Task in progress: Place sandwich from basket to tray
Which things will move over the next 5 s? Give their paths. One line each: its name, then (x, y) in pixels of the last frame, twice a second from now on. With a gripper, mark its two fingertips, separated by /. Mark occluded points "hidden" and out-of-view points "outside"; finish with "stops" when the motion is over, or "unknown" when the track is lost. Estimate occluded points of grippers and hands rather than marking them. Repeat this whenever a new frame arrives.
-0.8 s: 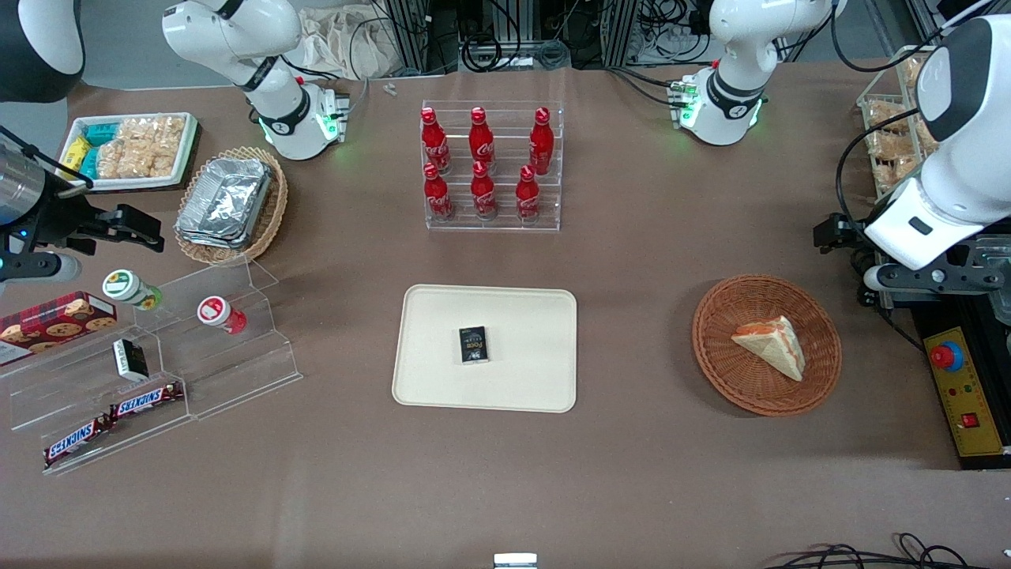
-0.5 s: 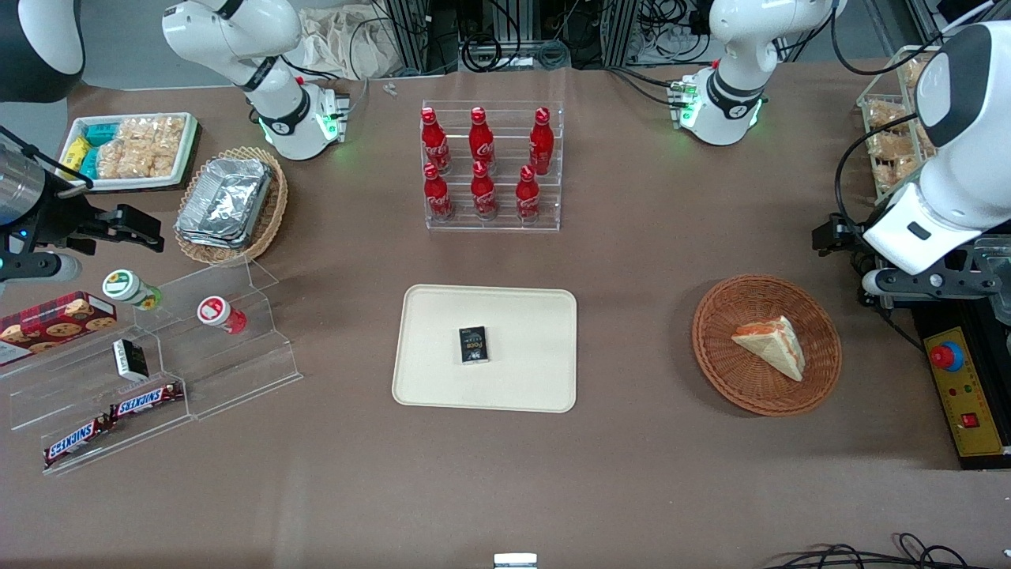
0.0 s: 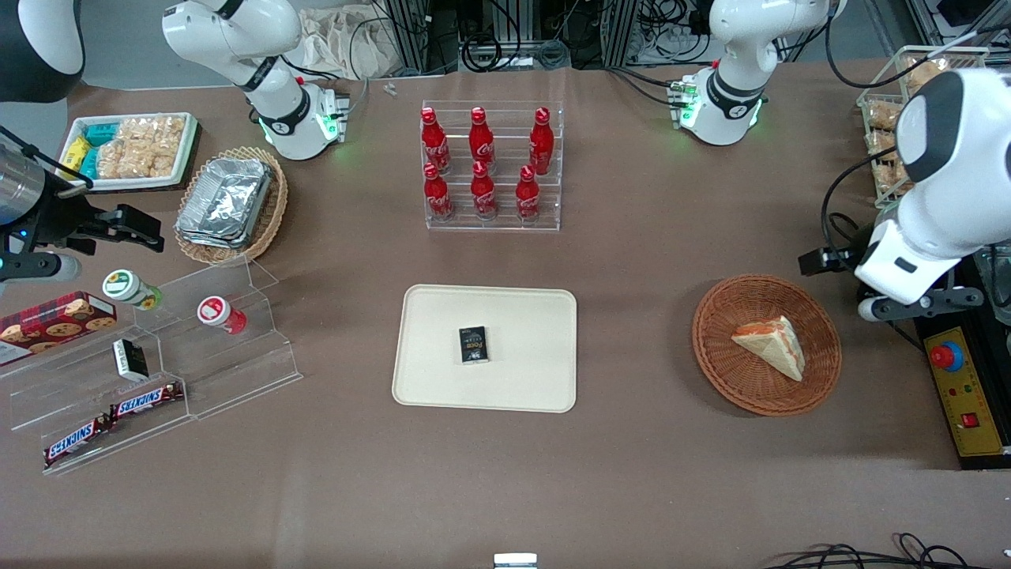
triangular sandwich: (771, 345) (771, 345) (771, 345) (771, 345) (771, 345) (773, 344) (779, 343) (774, 300) (646, 273) (574, 322) (556, 340)
gripper: (809, 280)/(867, 272) (797, 317)/(837, 291) (784, 344)/(815, 314) (781, 348)/(810, 317) (776, 354)/(801, 323) (776, 361)/(789, 342) (783, 357)/(788, 350) (788, 307)/(796, 302) (649, 280)/(657, 279) (568, 315)/(576, 315) (549, 337)/(556, 337)

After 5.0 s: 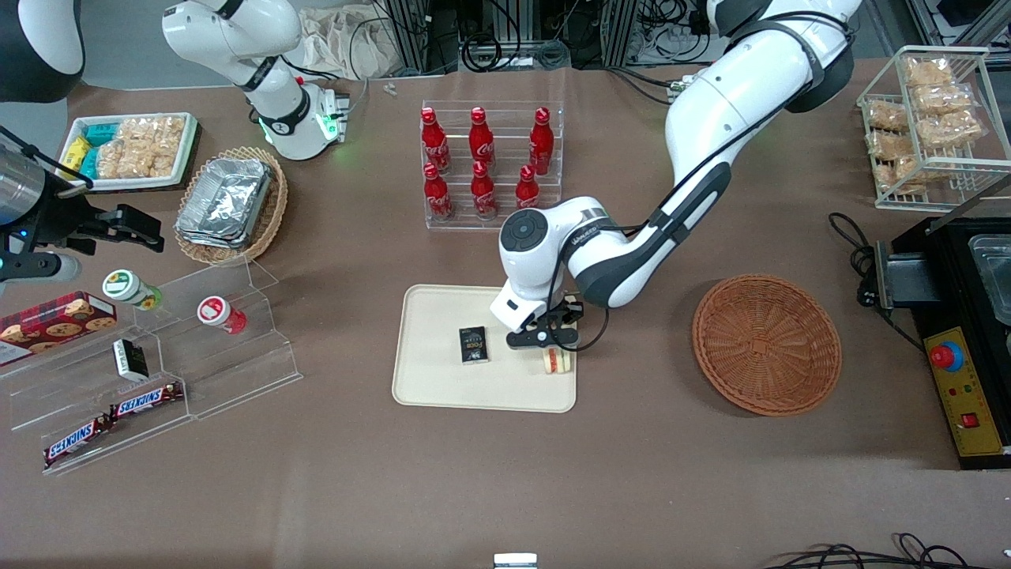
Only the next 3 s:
gripper: (550, 336)/(557, 335) (532, 349)/(561, 346) (537, 361)/(583, 356) (589, 333)/(642, 323) (725, 305)/(784, 287) (757, 307)/(814, 289) (759, 291)/(817, 280)

